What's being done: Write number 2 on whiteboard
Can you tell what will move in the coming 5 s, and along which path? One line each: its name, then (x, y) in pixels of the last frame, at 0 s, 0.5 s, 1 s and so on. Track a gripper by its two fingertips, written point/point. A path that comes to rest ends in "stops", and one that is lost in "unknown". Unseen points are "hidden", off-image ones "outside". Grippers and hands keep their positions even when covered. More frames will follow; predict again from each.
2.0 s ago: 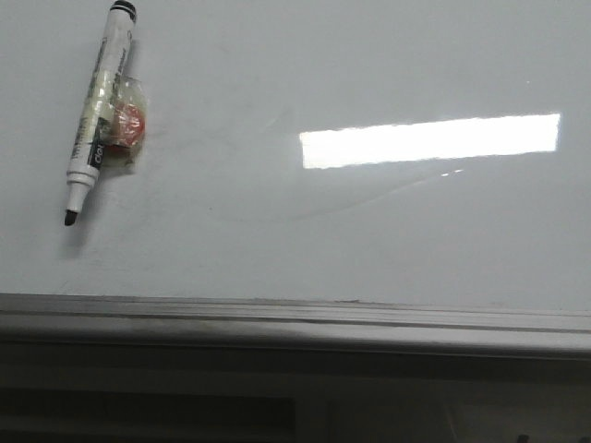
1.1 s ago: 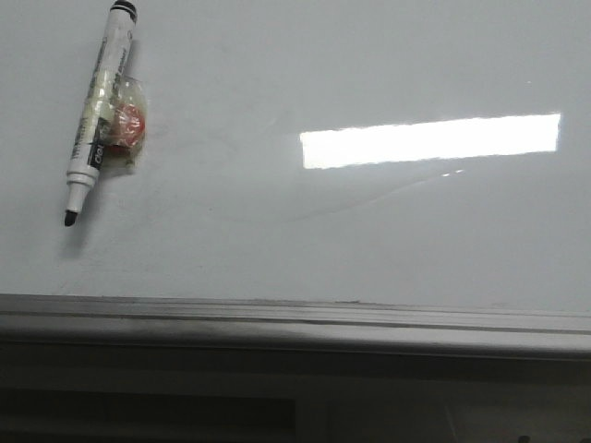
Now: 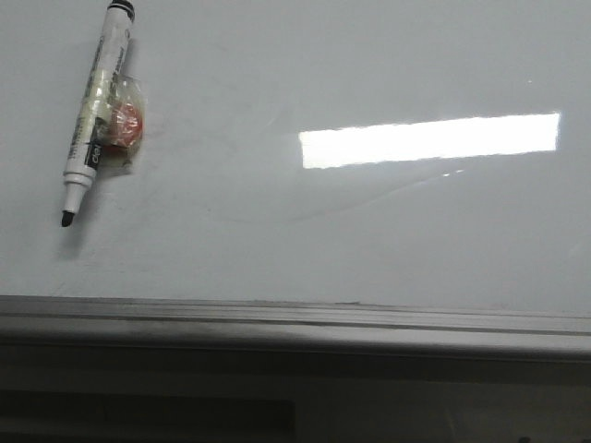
white marker with taped red magnet: (102, 113) (102, 113) (102, 113) (102, 113) (102, 113) (118, 115) (157, 119) (249, 130) (295, 150) (275, 120) (248, 25)
left gripper: outside outside outside (4, 57)/(0, 106) (84, 97)/(62, 132) (140, 143)/(111, 155) (156, 174)/(135, 161) (219, 198)/(204, 156) (251, 226)/(241, 164) (238, 212)/(229, 152) outside
right gripper: outside outside outside outside outside outside outside outside (352, 122)/(346, 99) (311, 120)/(308, 98) outside

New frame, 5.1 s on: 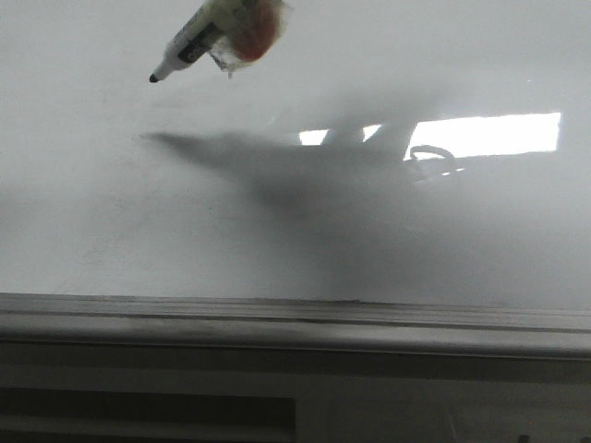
white marker with taped red magnet: (242, 6) (220, 26) (213, 94) (205, 161) (206, 116) (206, 70) (207, 24) (141, 19) (45, 54) (26, 115) (25, 119)
left gripper: outside outside outside outside outside outside (192, 150)/(163, 69) (146, 124)/(114, 87) (77, 131)/(50, 141) (56, 183)/(28, 198) (62, 173)/(26, 187)
right gripper: outside (226, 20)/(240, 10) (210, 86)/(230, 75) (194, 153)/(220, 140) (208, 105)/(230, 94) (222, 57)/(241, 47) (235, 9)/(251, 0) (220, 8)/(235, 0) outside outside outside

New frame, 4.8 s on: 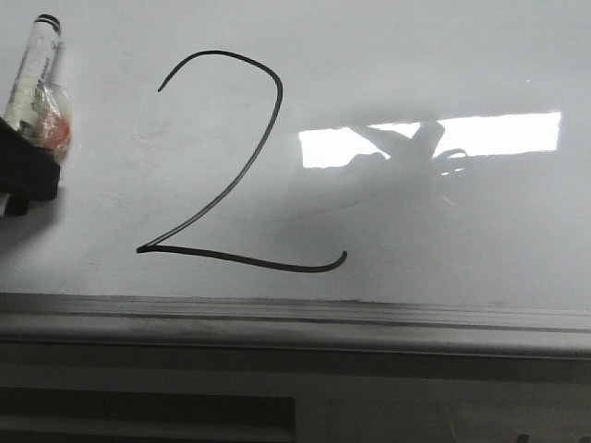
left gripper: (57, 182)/(28, 197) (69, 161)/(23, 170) outside outside outside outside outside outside outside outside outside

